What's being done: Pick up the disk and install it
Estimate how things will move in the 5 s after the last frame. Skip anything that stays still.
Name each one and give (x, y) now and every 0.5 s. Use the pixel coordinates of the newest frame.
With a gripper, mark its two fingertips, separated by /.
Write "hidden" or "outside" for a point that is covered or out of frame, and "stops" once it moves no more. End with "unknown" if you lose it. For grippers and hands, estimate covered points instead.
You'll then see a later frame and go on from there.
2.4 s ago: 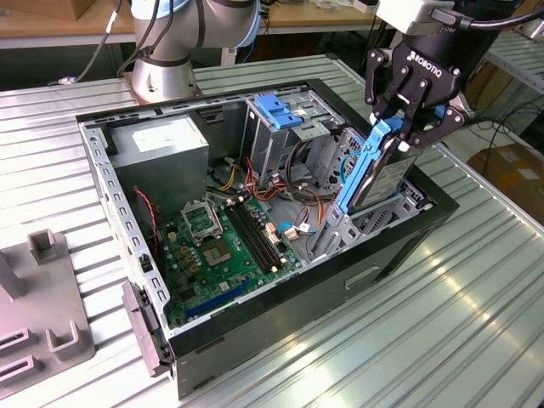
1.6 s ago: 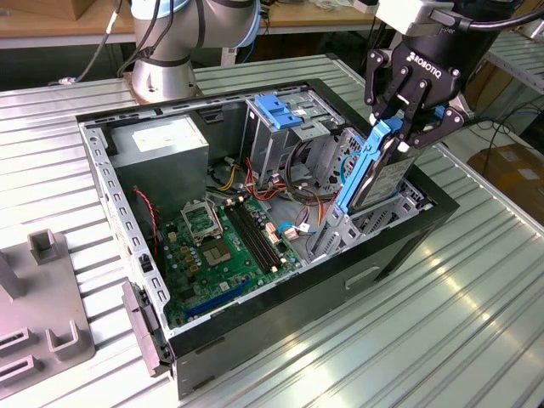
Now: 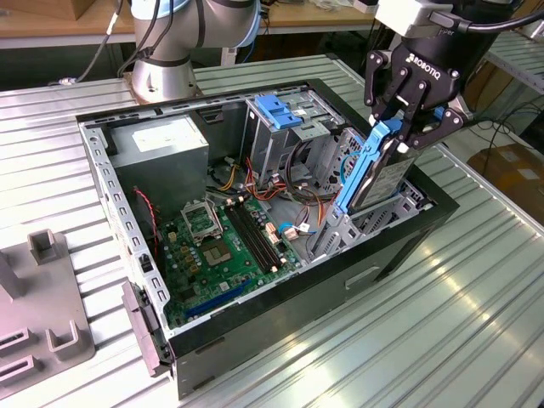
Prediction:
hard disk in blue caddy: (386, 164) (385, 165) (384, 166) (382, 170) (380, 175) (377, 180) (370, 193) (361, 208) (354, 219) stops
gripper: (375, 145)/(390, 159) (375, 145)/(389, 159) (374, 147)/(388, 161) (372, 151)/(386, 165) (368, 158)/(382, 172) (365, 164)/(379, 178) (362, 170)/(375, 184) (359, 177)/(372, 190) (356, 177)/(372, 195) (359, 182)/(368, 192) (363, 186)/(364, 187)

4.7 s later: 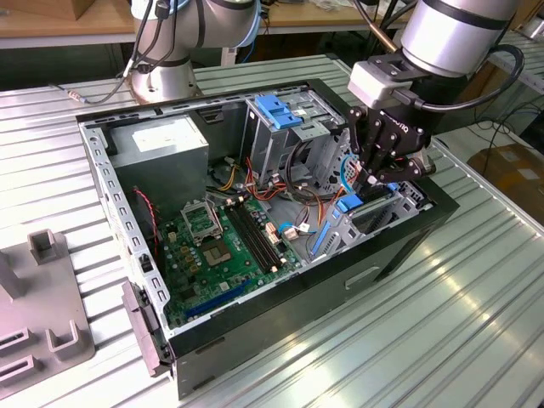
gripper: (361, 184)/(366, 189) (363, 186)/(363, 187) (363, 187)/(363, 187) (363, 187)/(363, 187) (365, 186)/(365, 186) (372, 183)/(372, 183) (376, 182)/(376, 182) (377, 180)/(377, 180) (383, 177)/(383, 177) (388, 170)/(388, 170) (390, 164)/(391, 165)

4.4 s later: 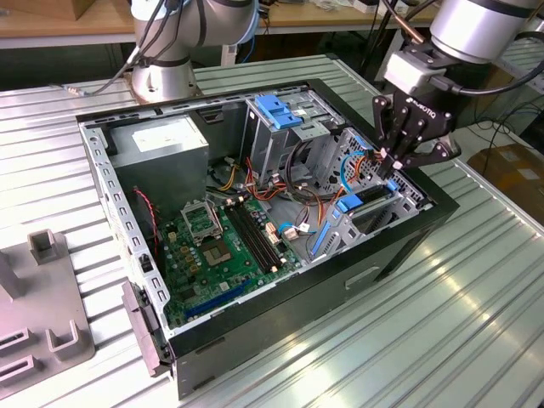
gripper: (386, 172)/(386, 172) (390, 164)/(390, 165) (391, 161)/(396, 165) (393, 158)/(401, 163) (395, 156)/(402, 162) (397, 156)/(405, 161) (398, 156)/(406, 160) (399, 153)/(412, 160) (403, 152)/(416, 158) stops

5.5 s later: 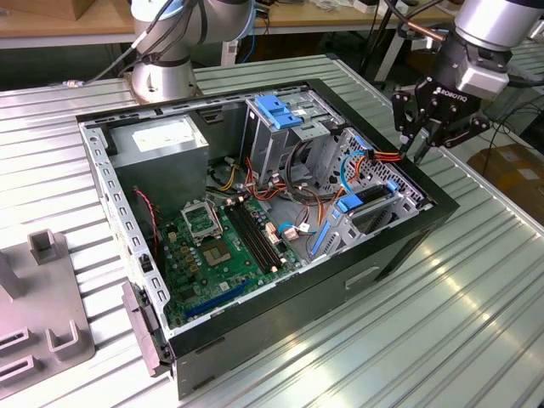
gripper: (403, 152)/(417, 157) (401, 150)/(414, 154) (399, 149)/(412, 153) (399, 150)/(412, 153) (398, 151)/(412, 153) (399, 151)/(411, 153) (403, 152)/(407, 153) stops

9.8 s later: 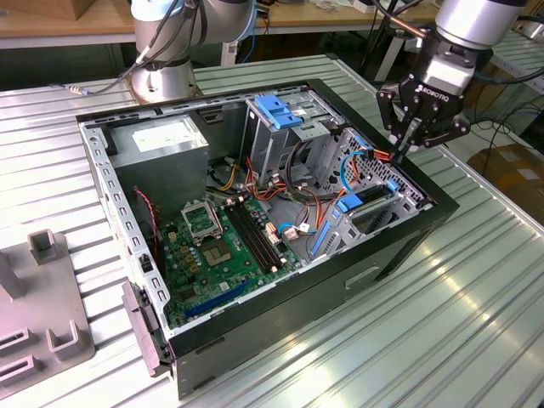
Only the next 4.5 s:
gripper: (395, 154)/(399, 156) (395, 155)/(399, 157) (390, 157)/(394, 159) (390, 158)/(393, 160) (389, 159)/(393, 161) (388, 160)/(392, 163) (388, 161)/(391, 164) (386, 163)/(389, 165) stops

